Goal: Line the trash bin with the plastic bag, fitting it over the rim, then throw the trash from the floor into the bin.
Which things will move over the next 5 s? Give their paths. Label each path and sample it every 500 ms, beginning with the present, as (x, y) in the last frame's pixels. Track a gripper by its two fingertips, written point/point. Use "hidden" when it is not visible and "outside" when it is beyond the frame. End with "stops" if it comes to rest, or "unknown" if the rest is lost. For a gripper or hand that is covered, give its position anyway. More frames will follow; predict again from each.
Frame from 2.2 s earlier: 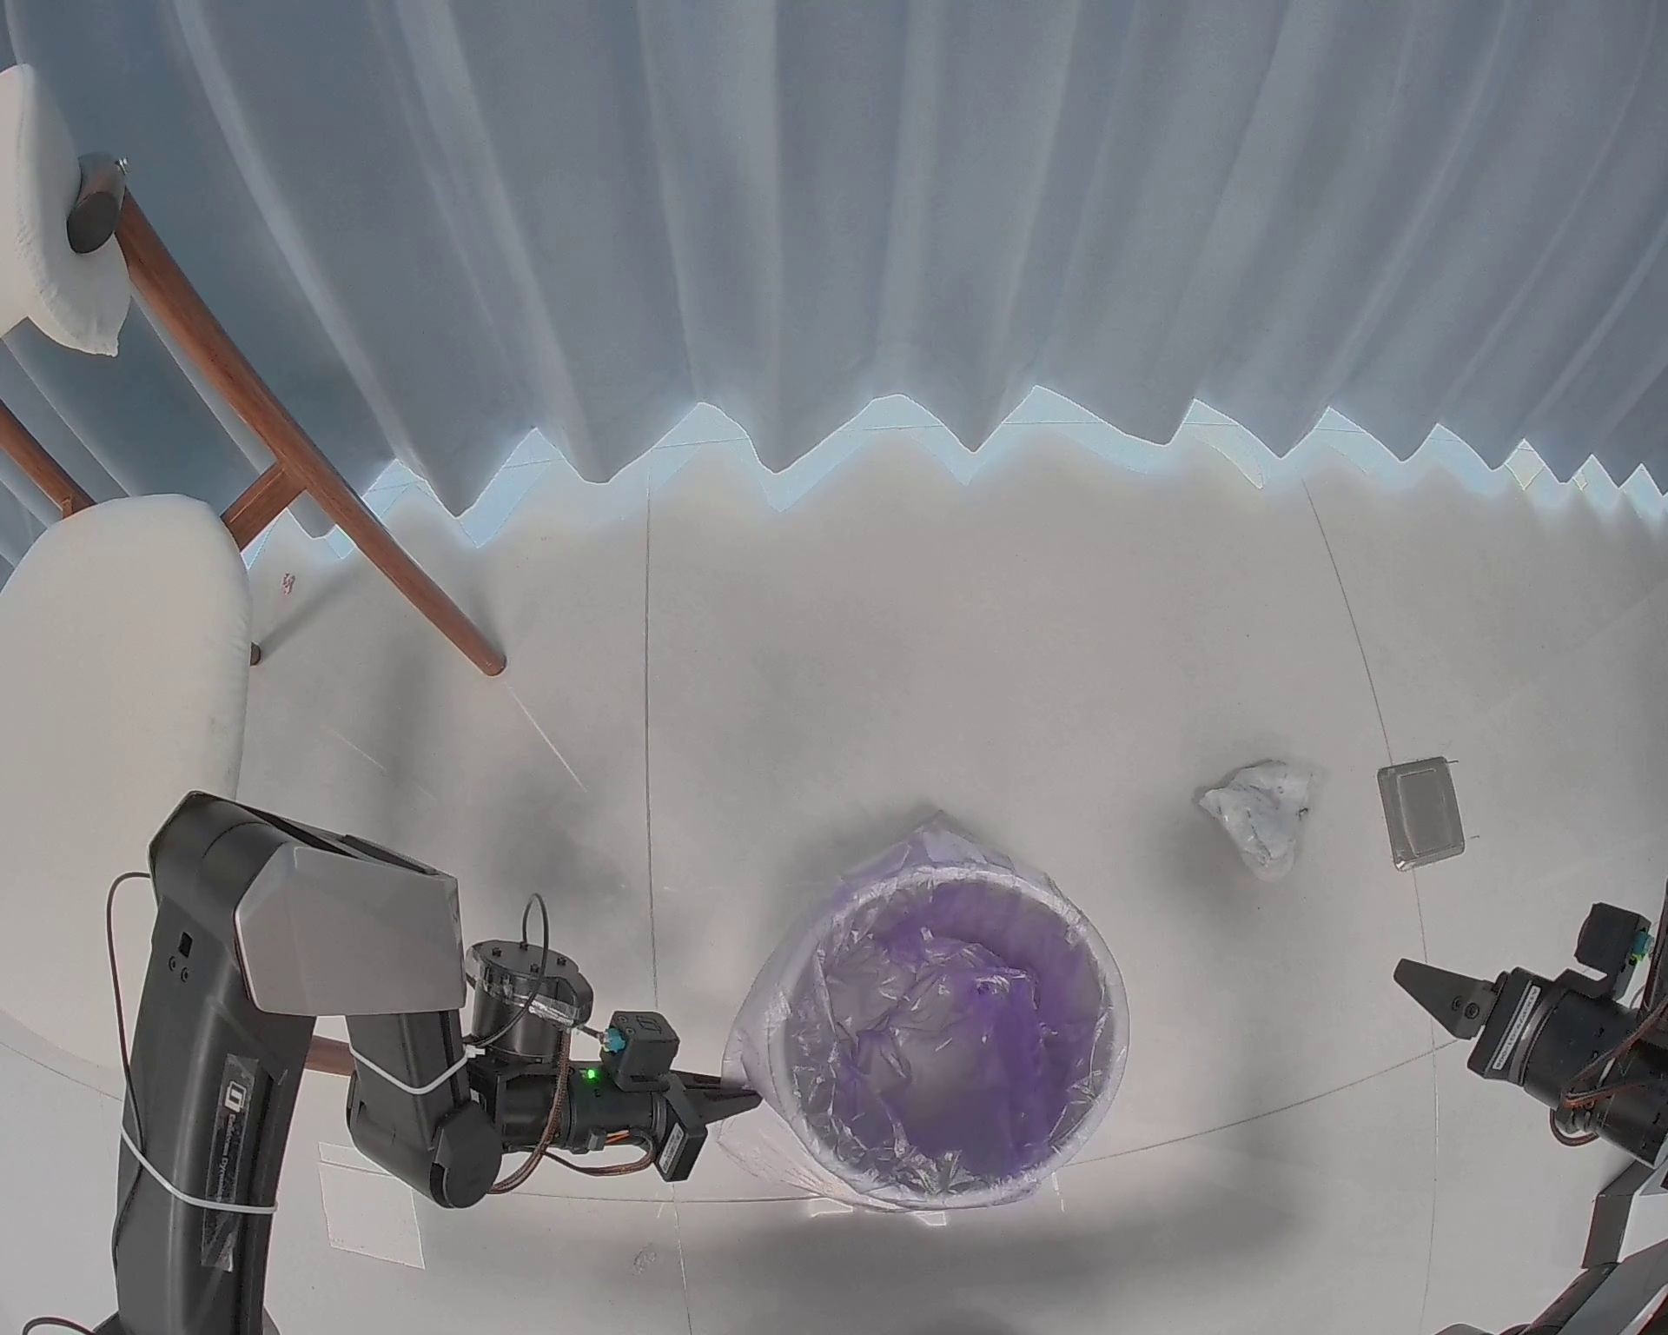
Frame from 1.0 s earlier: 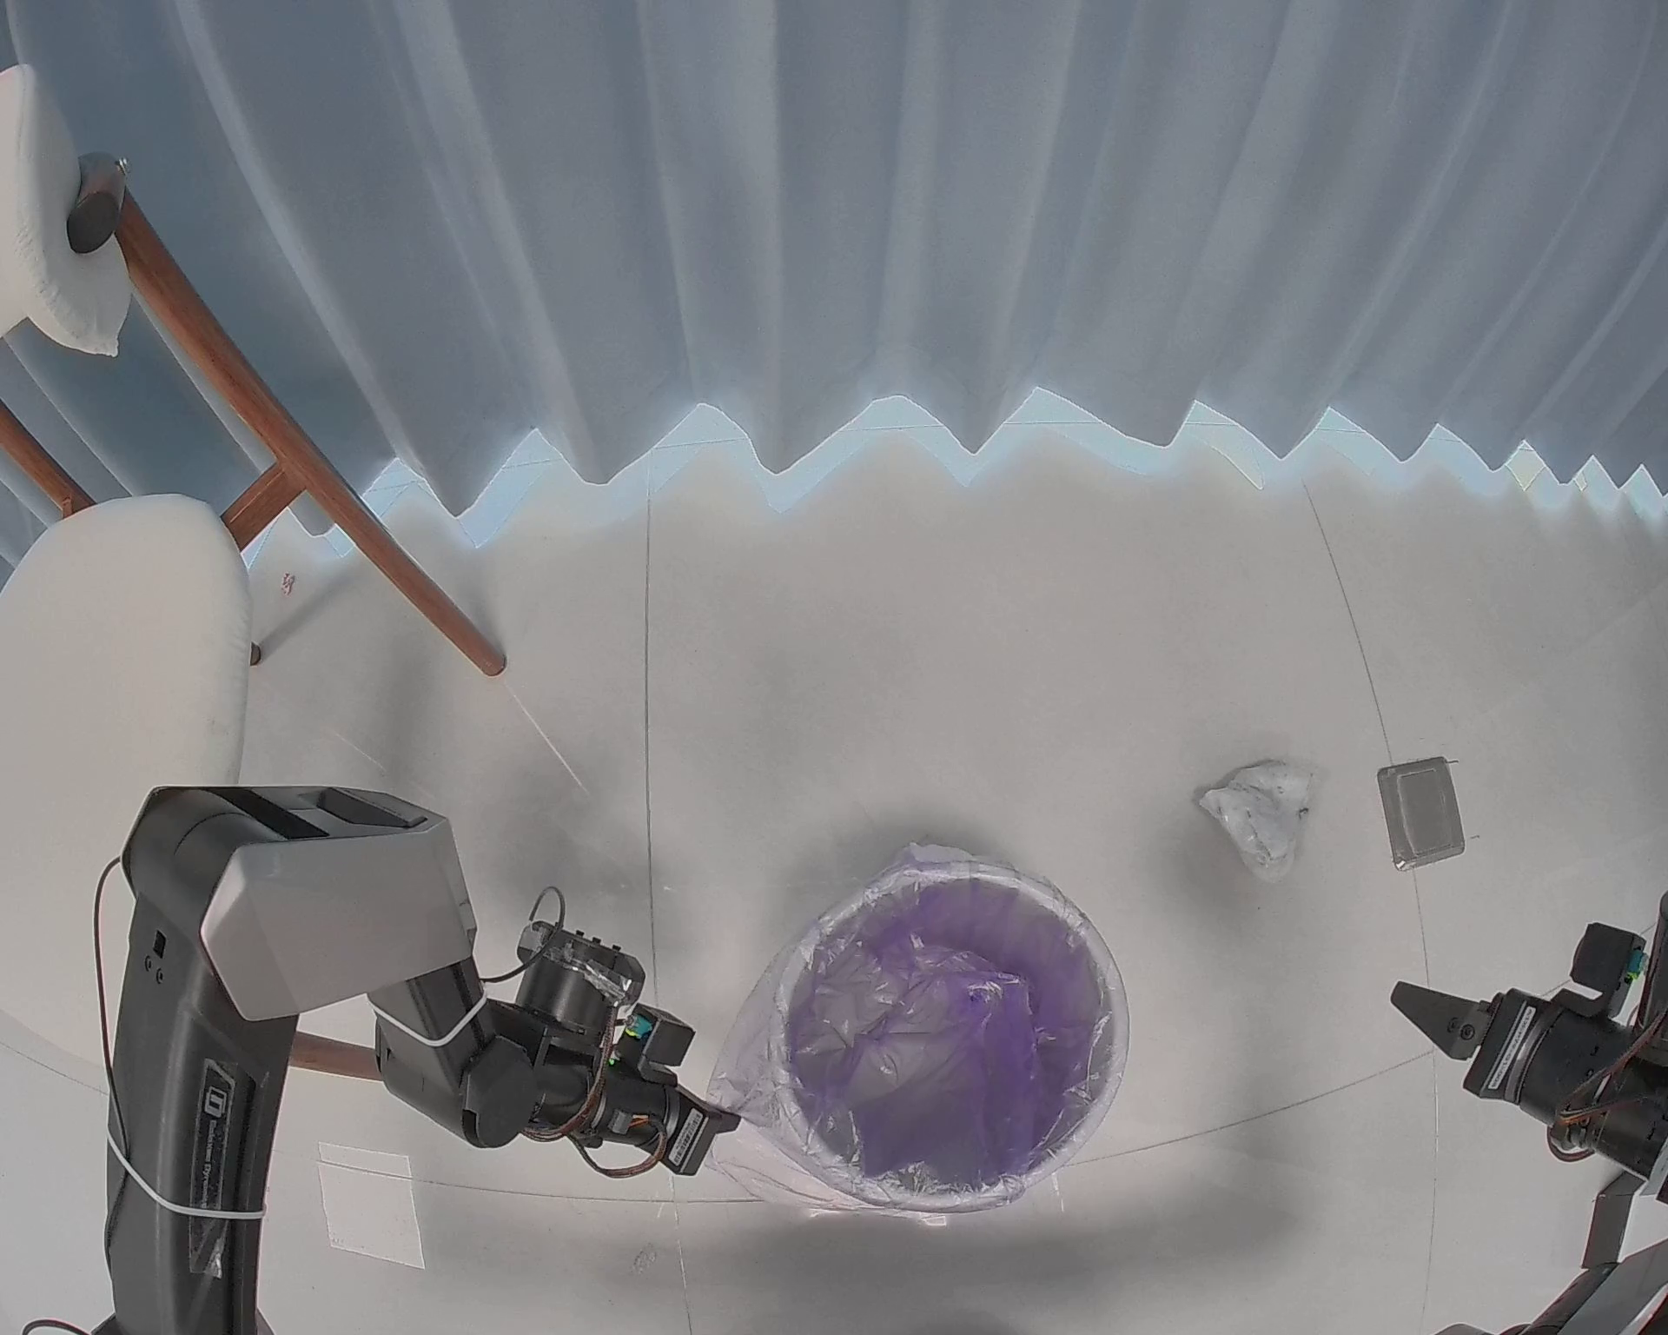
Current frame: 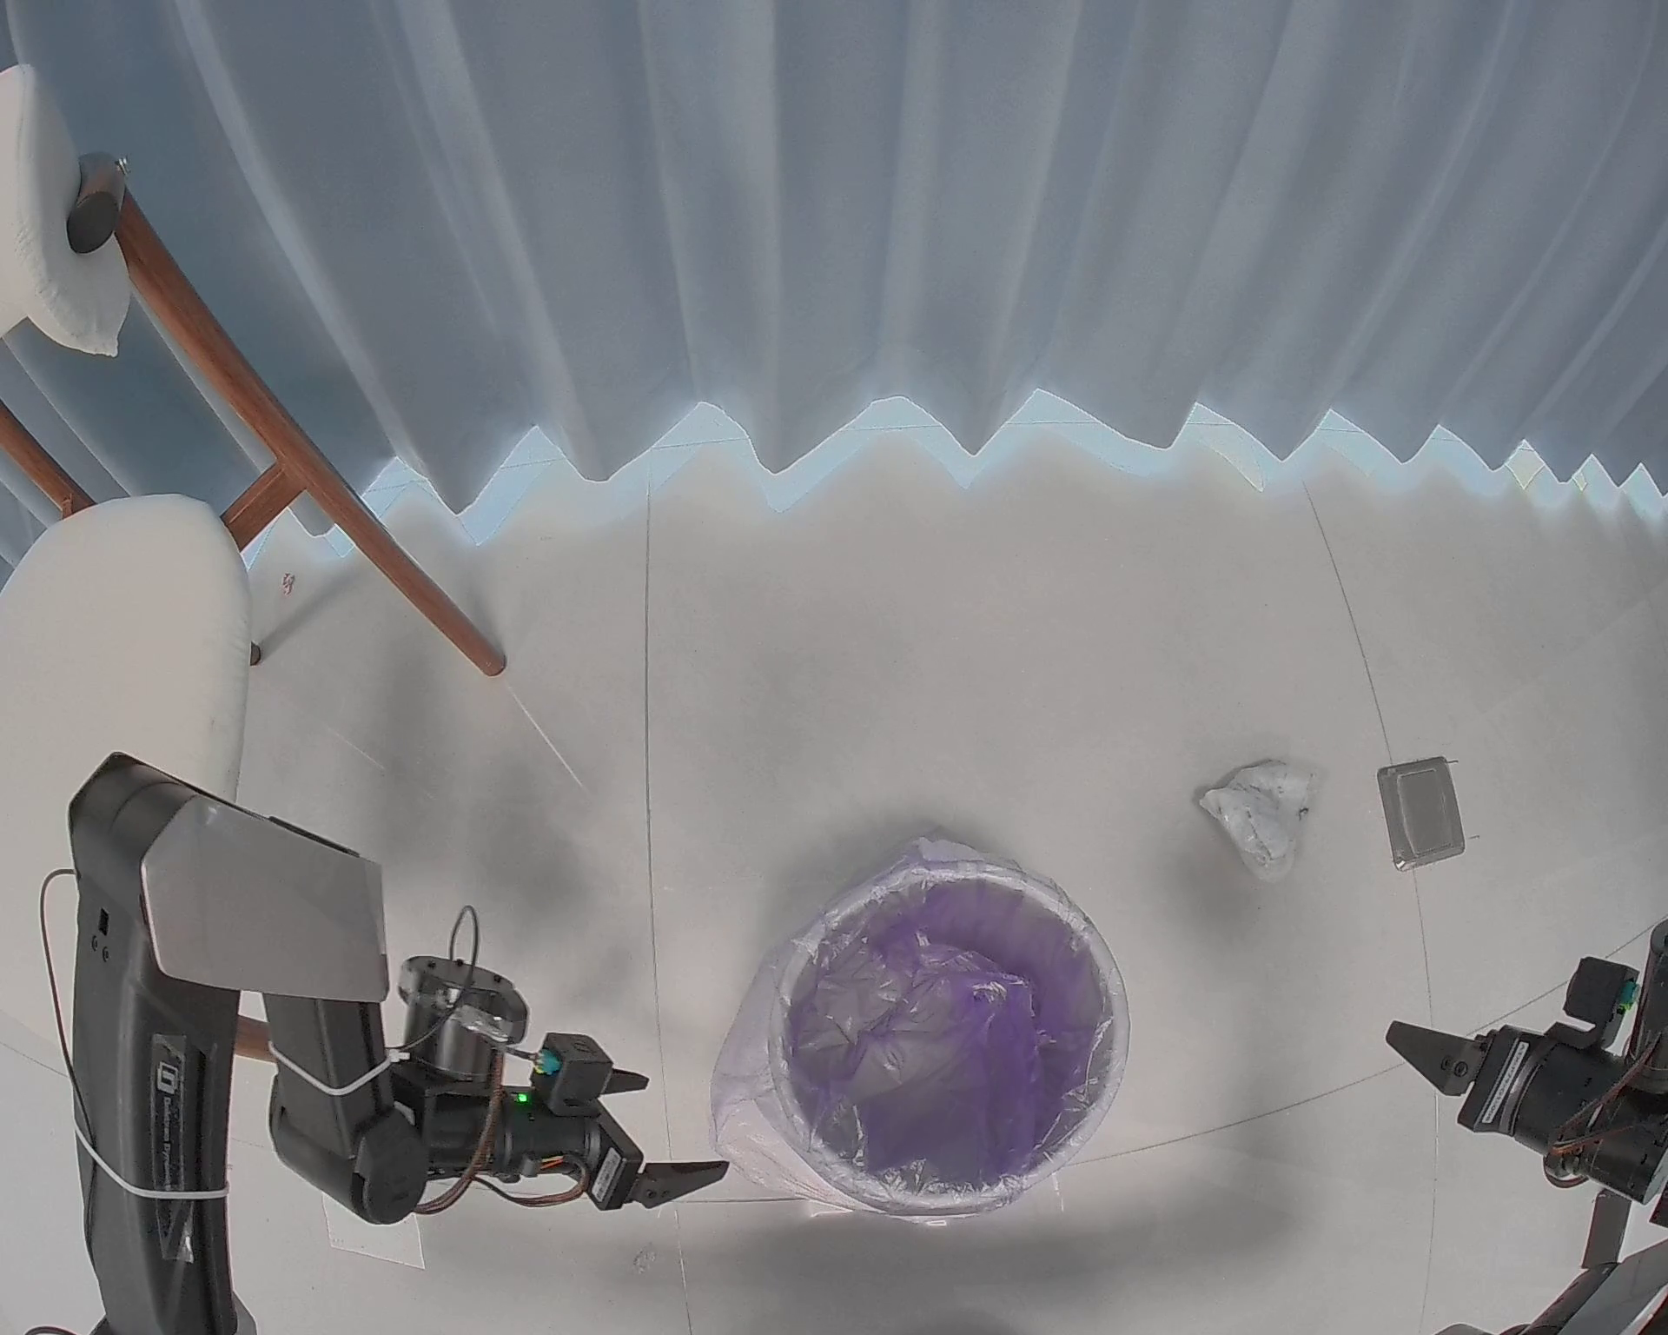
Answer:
round trash bin: (943, 1040) (943, 1040) (943, 1040) (943, 1040) (943, 1040) (943, 1040) (930, 941) (917, 819) (915, 782) stops
purple plastic bag: (928, 1035) (928, 1035) (928, 1035) (928, 1035) (928, 1035) (928, 1035) (910, 947) (898, 829) (897, 793) stops
robot's left gripper: (644, 1084)/(720, 1165) (528, 944)/(623, 1024) (308, 820)/(338, 791) (226, 887)/(198, 880) (231, 944)/(246, 991) (237, 972)/(264, 1019) (233, 972)/(261, 1016) (241, 984)/(272, 1028) (257, 985)/(289, 1034) (414, 920)/(491, 940) (625, 897)/(726, 904)
robot's right gripper: (1397, 1035)/(1478, 1051) (1406, 1053)/(1486, 1070) (1421, 1066)/(1500, 1082) (1336, 1000)/(1429, 998) (1144, 1001)/(1261, 971) (1057, 1006)/(1169, 973) (1071, 919)/(1087, 920) (1058, 818)/(1073, 825) (1018, 782)/(1119, 838) (1094, 807)/(1200, 865) (1156, 795)/(1259, 859)

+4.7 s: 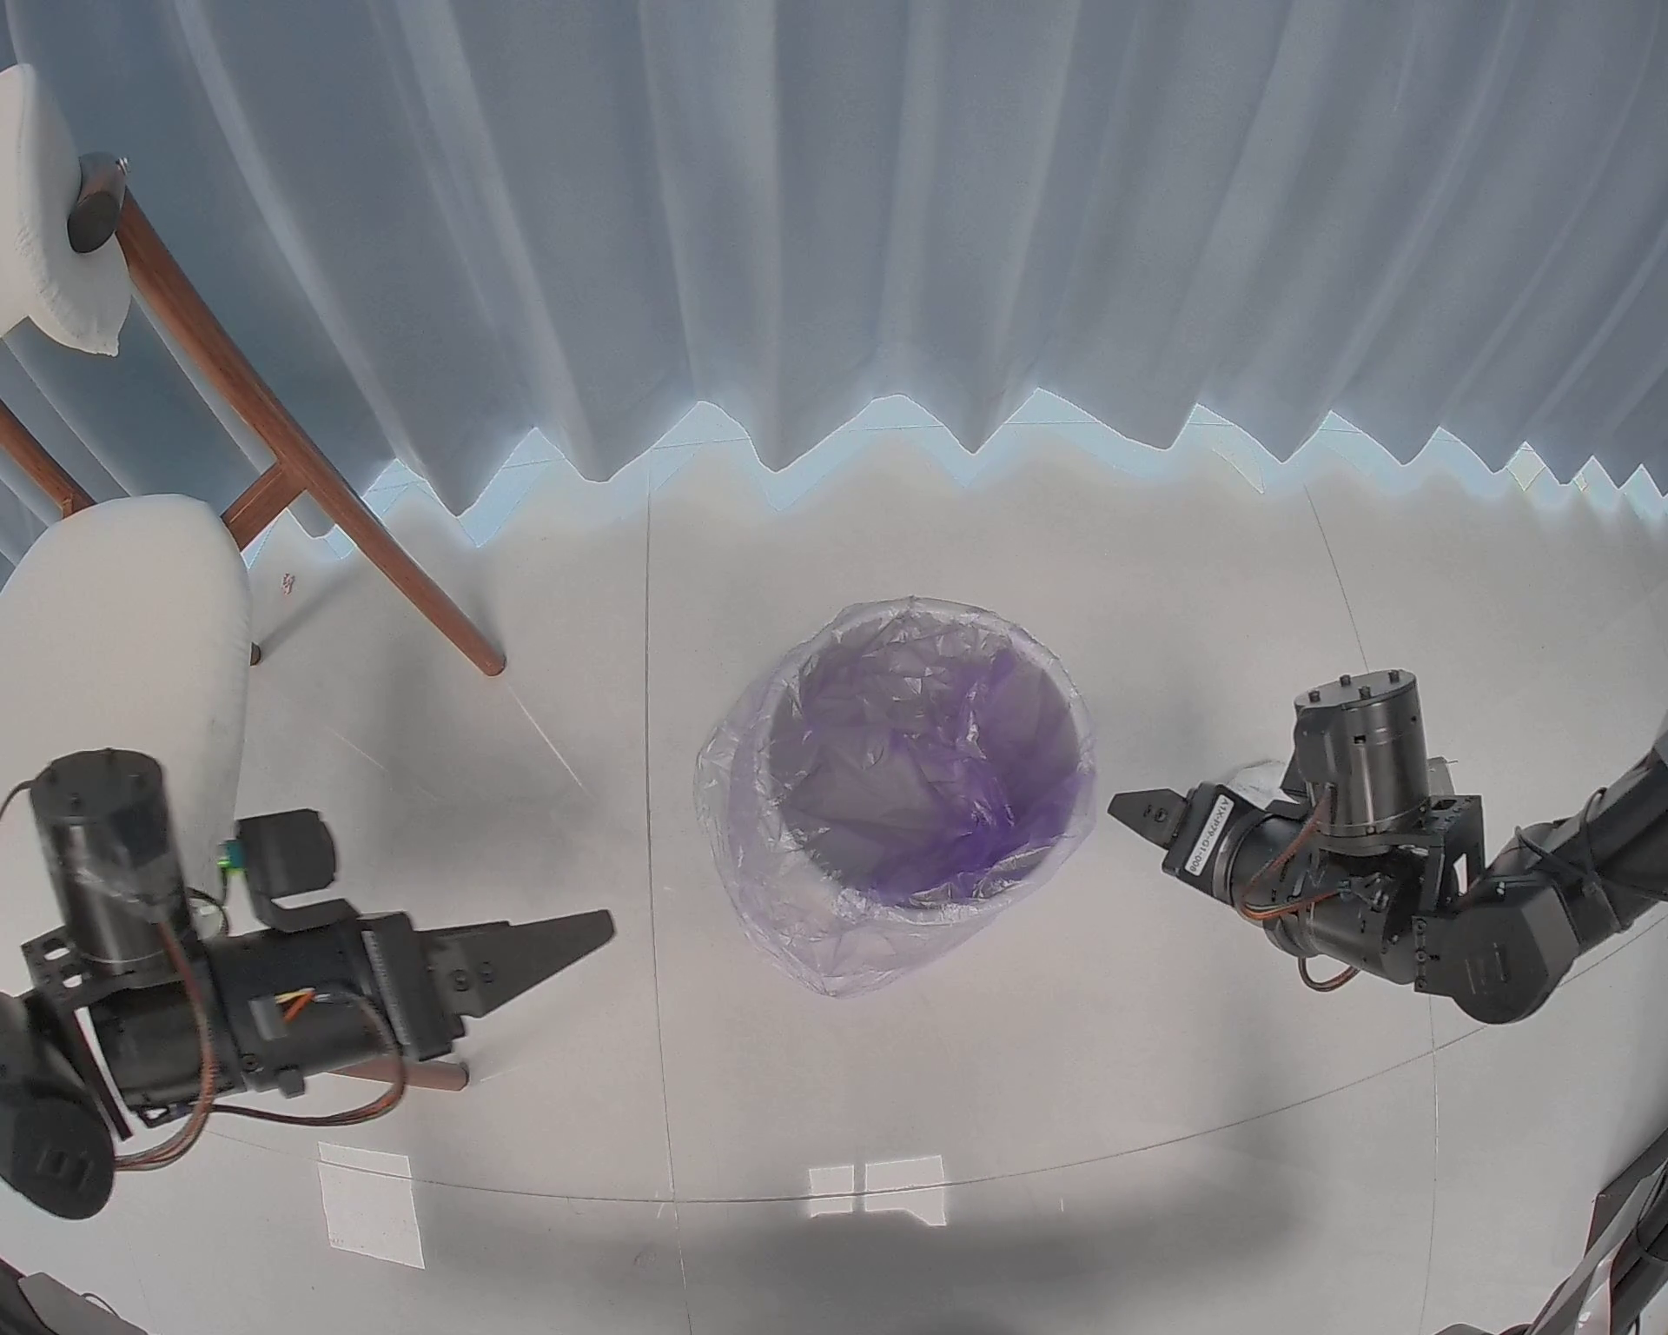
round trash bin: (915, 782) (915, 782) (933, 761) (933, 761) (933, 761) (933, 761) (933, 761) (933, 761) (920, 764) (816, 769) (795, 811)
purple plastic bag: (897, 793) (897, 793) (915, 769) (915, 769) (916, 772) (923, 785) (923, 785) (923, 785) (912, 787) (810, 790) (790, 832)
crumpled white trash: (1259, 816) (1259, 816) (1259, 816) (1259, 816) (1259, 816) (1259, 816) (1259, 816) (1259, 816) (1251, 819) (1186, 826) (1175, 860)
robot's left gripper: (517, 932)/(613, 929) (672, 882)/(775, 919) (711, 816)/(809, 868) (734, 834)/(800, 869) (754, 871)/(759, 873) (735, 924)/(739, 926) (682, 921)/(748, 950) (573, 853)/(678, 887) (310, 744)/(369, 688) (162, 781)/(169, 732) (136, 902)/(158, 899)
robot's right gripper: (1124, 812)/(1231, 872) (1170, 782)/(1271, 850) (1187, 755)/(1276, 839) (1188, 753)/(1276, 838) (1186, 762)/(1276, 846) (1187, 771)/(1276, 854) (1184, 778)/(1274, 860) (1203, 827)/(1294, 901) (1242, 884)/(1329, 951) (1274, 970)/(1364, 1023) (1289, 1023)/(1382, 1063)

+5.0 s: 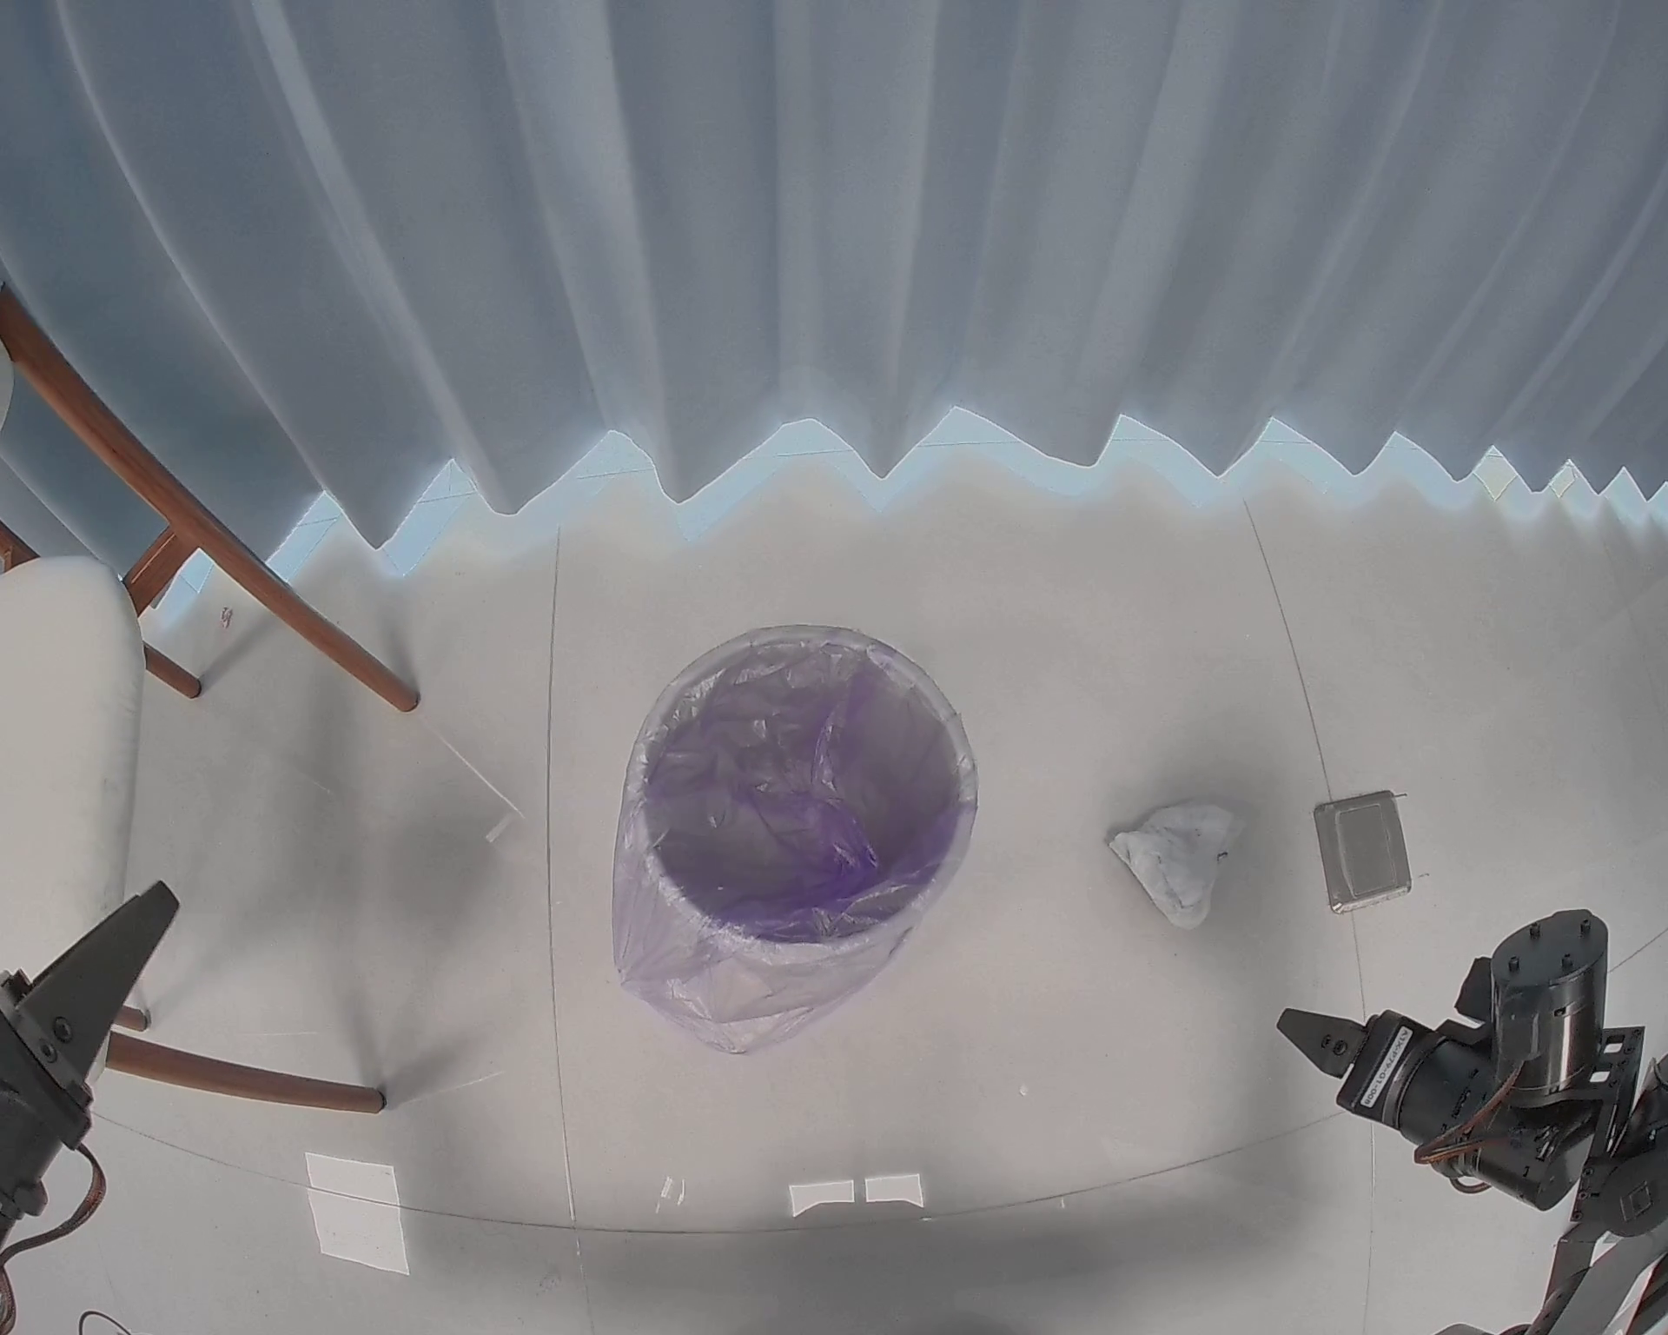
round trash bin: (795, 811) (798, 889) (813, 938) (844, 944) (850, 952) (829, 954) (831, 937) (817, 967) (799, 1009) (783, 1045) (778, 1056)
purple plastic bag: (790, 832) (793, 905) (808, 951) (839, 957) (844, 965) (824, 967) (828, 950) (814, 976) (796, 1013) (781, 1045) (775, 1054)
crumpled white trash: (1175, 860) (1179, 911) (1190, 944) (1212, 949) (1217, 954) (1217, 954) hidden hidden hidden hidden (1217, 954)
robot's left gripper: (136, 902)/(158, 899) (116, 894)/(124, 904) (114, 903)/(130, 901) (168, 973)/(185, 1008) (172, 979)/(189, 1018) (168, 971)/(186, 1016) (231, 929)/(269, 976) (461, 935)/(555, 964) (621, 905)/(669, 908) (726, 920)/(734, 920) (769, 890)/(777, 890)
robot's right gripper: (1289, 1023)/(1382, 1063) (1207, 1022)/(1309, 1046) (961, 1017)/(1089, 1033) (891, 1009)/(1019, 1020) (943, 966)/(1065, 986) (976, 962)/(991, 965) (987, 930)/(1005, 932) (980, 945)/(999, 943) (955, 990)/(975, 985) stops

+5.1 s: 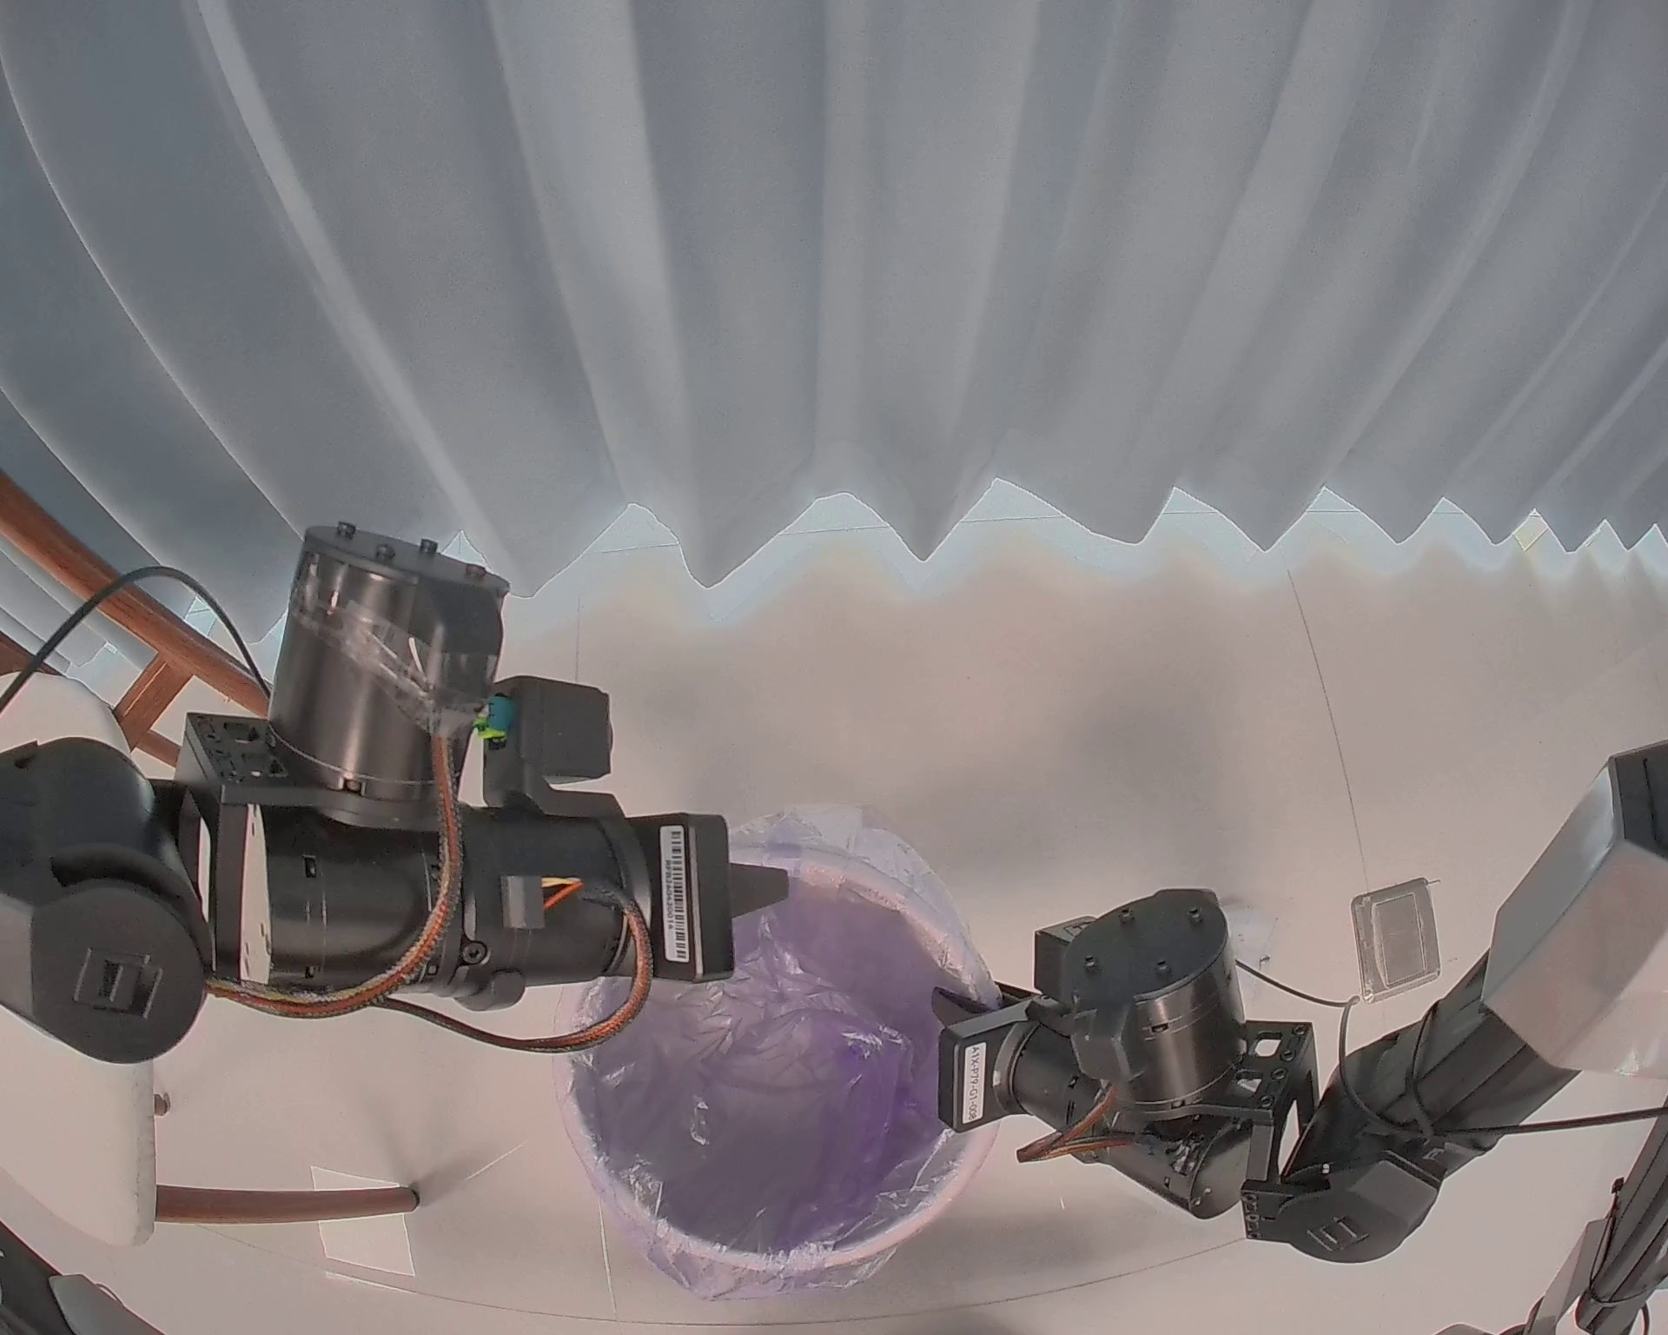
round trash bin: (777, 1059) (766, 1087) (766, 1106) (774, 1115) (787, 1112) (806, 1089) (828, 1049) (837, 1034) (838, 1028) (848, 1016) (881, 988)
purple plastic bag: (774, 1056) (764, 1085) (764, 1101) (772, 1109) (786, 1107) (806, 1086) (828, 1049) (837, 1034) (838, 1029) (848, 1020) (878, 999)
robot's left gripper: (776, 886)/(785, 886) (770, 885)/(779, 885) (780, 902)/(789, 901) (784, 983)/(792, 983) (740, 1106)/(748, 1106) (780, 1105)/(787, 1103) (804, 1082)/(811, 1079) (822, 1066)/(828, 1063) (750, 1091)/(877, 1022) (758, 1058)/(888, 979) (794, 930)/(919, 818)
robot's right gripper: (943, 1001)/(964, 995) (933, 1023)/(953, 1017) (927, 1040)/(946, 1033) (921, 1071)/(940, 1063) (929, 1063)/(949, 1055) (955, 1027)/(974, 1021) (979, 983)/(999, 978) (988, 973)/(1008, 968) (989, 970)/(1009, 966) (1002, 965)/(1021, 962) (1041, 951)/(1059, 951)

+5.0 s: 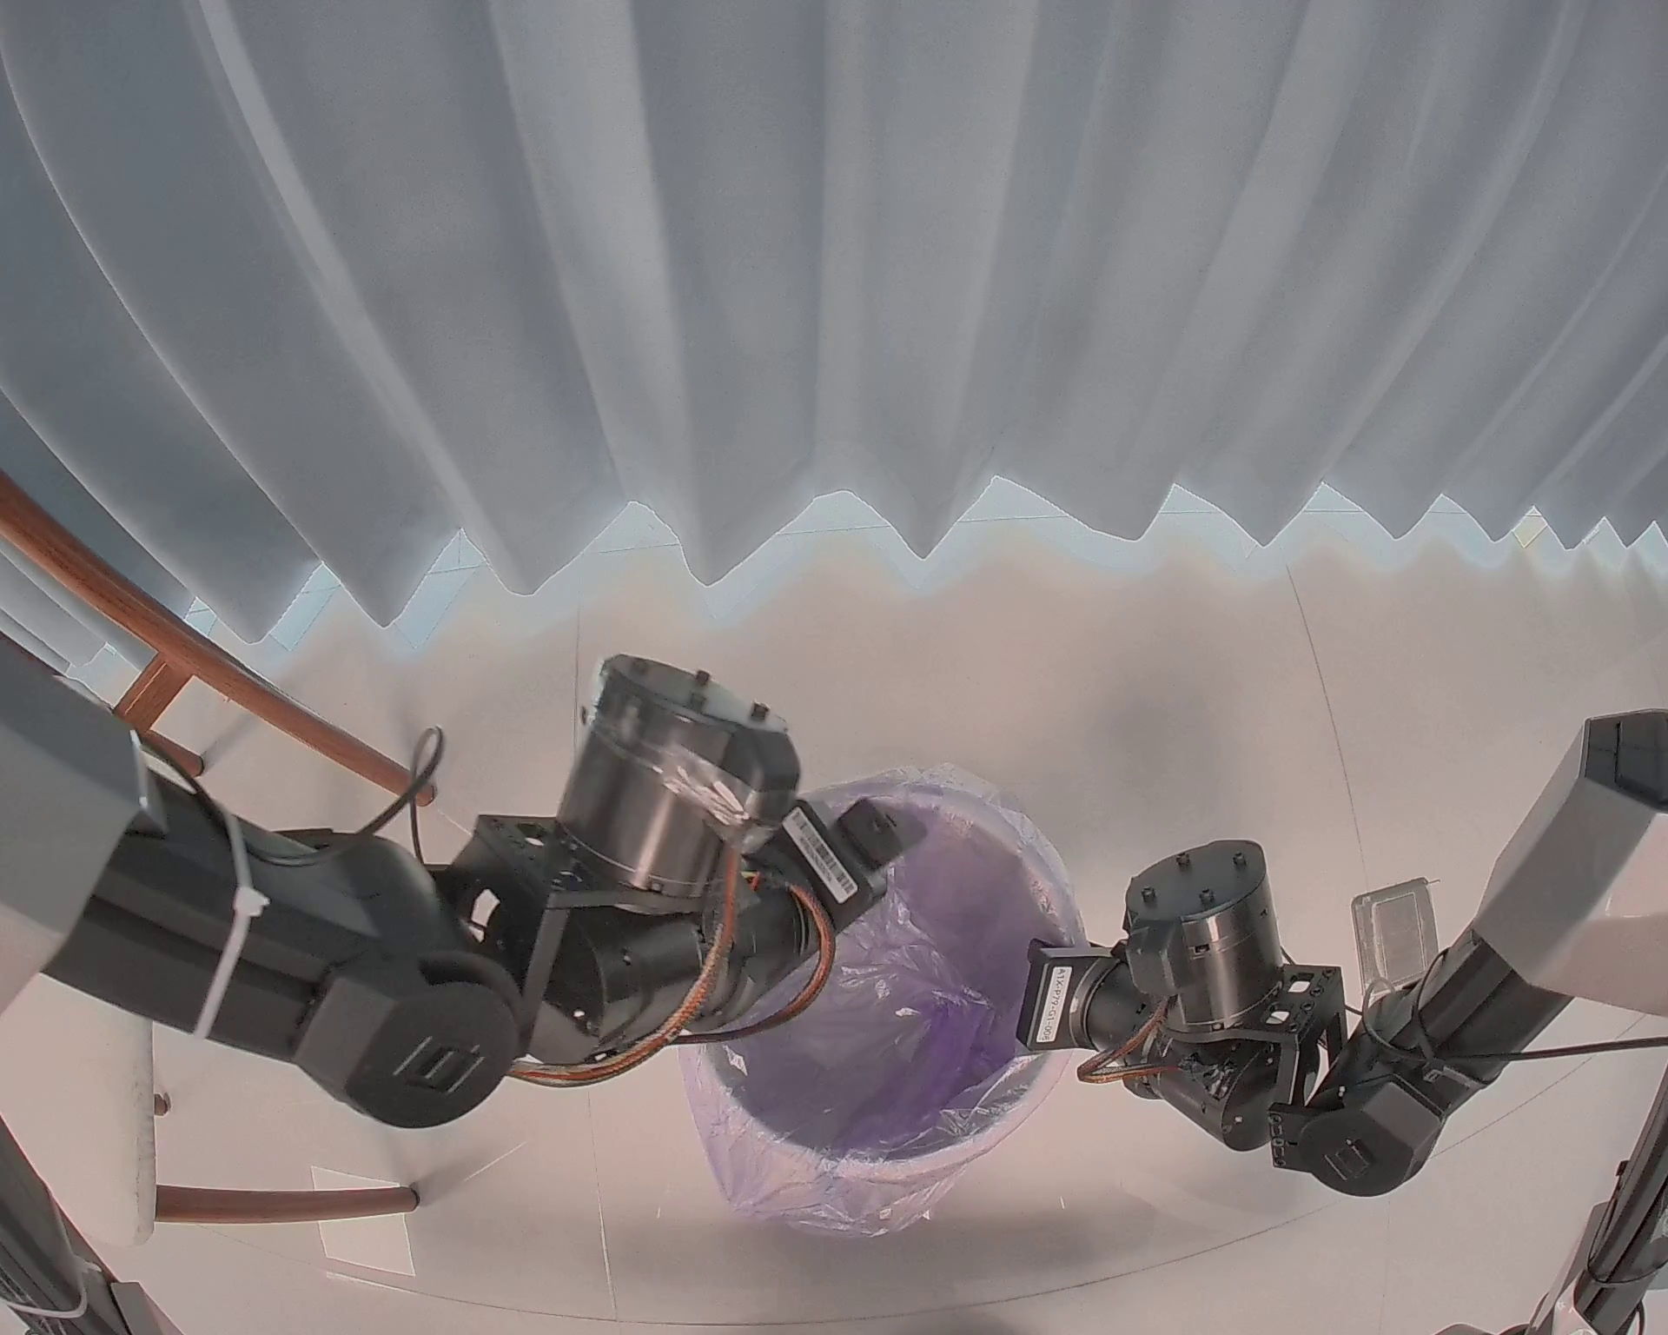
round trash bin: (881, 988) (852, 970) (814, 957) (810, 962) (816, 970) (816, 970) (813, 914) (810, 847) (810, 819) stops
purple plastic bag: (878, 999) (847, 988) (809, 974) (807, 970) (813, 983) (813, 983) (812, 928) (809, 866) (808, 840) stops
crumpled white trash: hidden hidden (1217, 954) (1217, 954) (1217, 954) (1217, 954) (1211, 915) (1207, 868) (1207, 847) (1209, 847) (1220, 847)
robot's left gripper: (794, 930)/(919, 818) (502, 718)/(589, 598) (213, 660)/(266, 541) (168, 666)/(216, 547) (171, 670)/(219, 553) (211, 718)/(264, 622) (228, 759)/(284, 678) (224, 768)/(298, 713) (234, 829)/(311, 784) stops
robot's right gripper: (1041, 951)/(1059, 951) (1015, 947)/(1032, 949) (960, 935)/(977, 938) (956, 935)/(972, 936) (917, 938)/(1018, 942) (962, 880)/(1083, 895) (1198, 816)/(1294, 858) (1176, 853)/(1272, 883) (1180, 866)/(1273, 885) (1175, 845)/(1262, 868) (1187, 821)/(1262, 846)

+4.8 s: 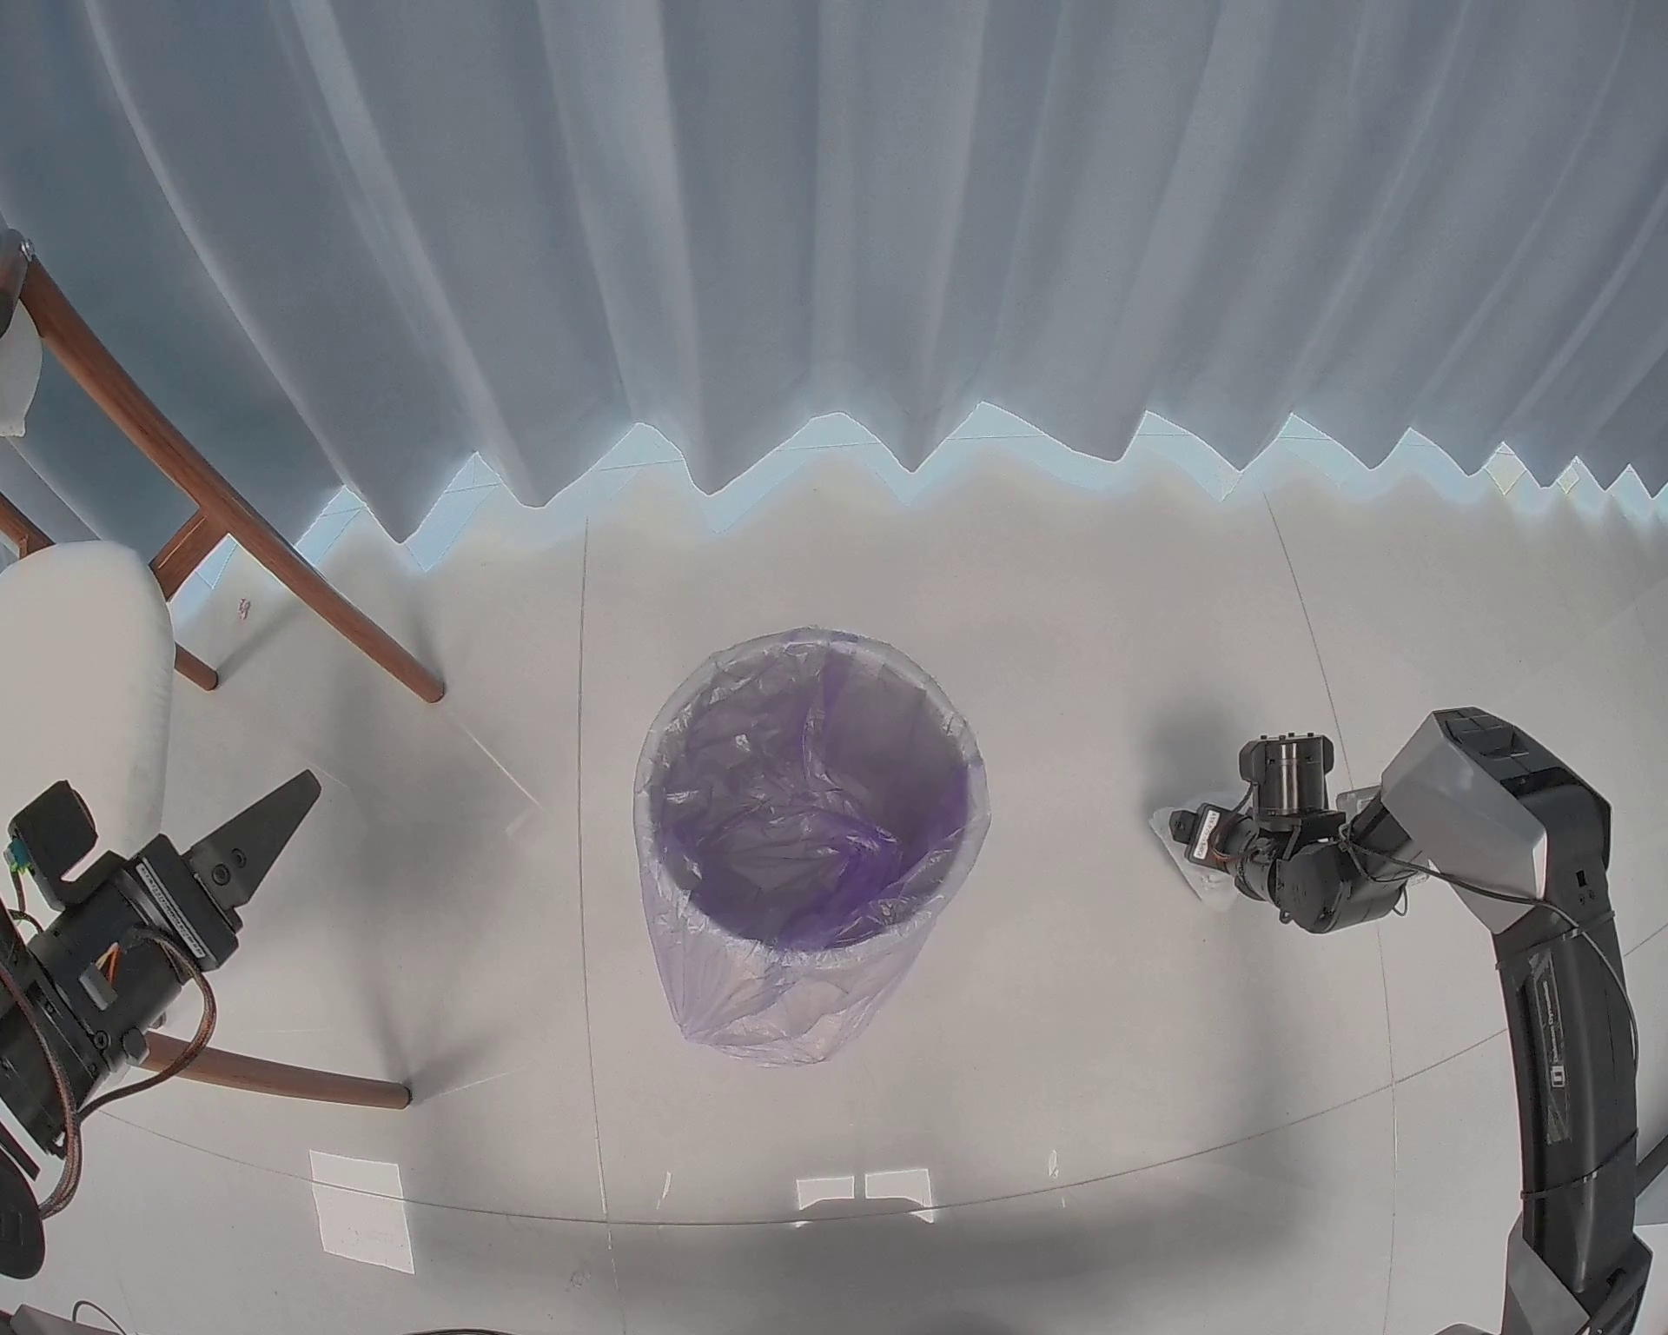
round trash bin: (810, 819) (810, 819) (810, 819) (810, 819) (810, 819) (810, 819) (803, 819) (886, 820) (986, 820) (1047, 835) (1056, 840)
purple plastic bag: (808, 840) (808, 840) (808, 840) (808, 840) (808, 840) (808, 841) (800, 847) (882, 847) (981, 846) (1041, 861) (1050, 866)
crumpled white trash: (1212, 847) (1232, 846) (1208, 842) (1072, 789) (937, 749) (881, 776) (834, 819) (906, 819) (996, 819) (1048, 833) (1056, 837)
robot's left gripper: (233, 831)/(309, 785) (236, 835)/(313, 789) (250, 809)/(328, 762) (280, 772)/(363, 724) (254, 797)/(335, 749) (231, 820)/(308, 772) (215, 809)/(296, 763) (201, 797)/(292, 762) (113, 773)/(206, 764) (68, 942)/(168, 982) (89, 1119)/(211, 1186)
robot's right gripper: (1181, 822)/(1264, 847) (1222, 832)/(1234, 837) (1226, 833)/(1240, 839) (1045, 797)/(1065, 800) (909, 752)/(929, 754) (825, 773)/(862, 775) (814, 689)/(945, 708) (1217, 607)/(1327, 652) (1524, 675)/(1610, 707) (1631, 903)/outside (1584, 1082)/(1664, 1054)

